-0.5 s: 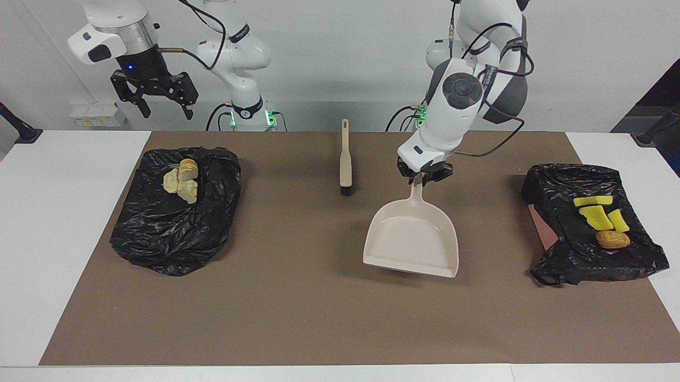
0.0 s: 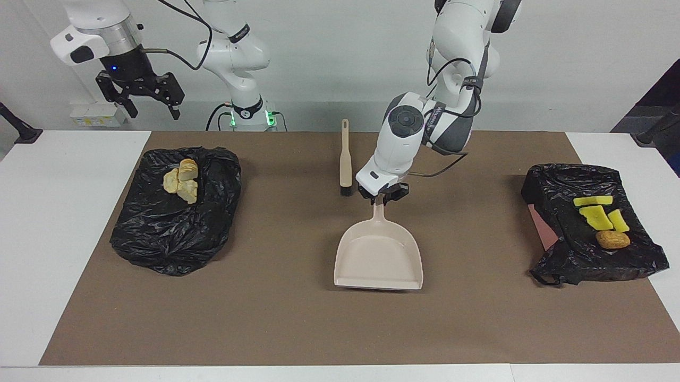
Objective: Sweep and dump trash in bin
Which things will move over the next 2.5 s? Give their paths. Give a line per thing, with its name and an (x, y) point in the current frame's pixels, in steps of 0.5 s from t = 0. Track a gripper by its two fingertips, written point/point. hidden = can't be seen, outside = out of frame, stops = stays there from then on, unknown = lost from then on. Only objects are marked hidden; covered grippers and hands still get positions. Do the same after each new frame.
robot's left gripper: (373, 203)/(383, 204) (360, 210)/(377, 211) (394, 202)/(425, 202) (462, 183)/(497, 186) (493, 148)/(529, 151) (499, 135)/(536, 138)

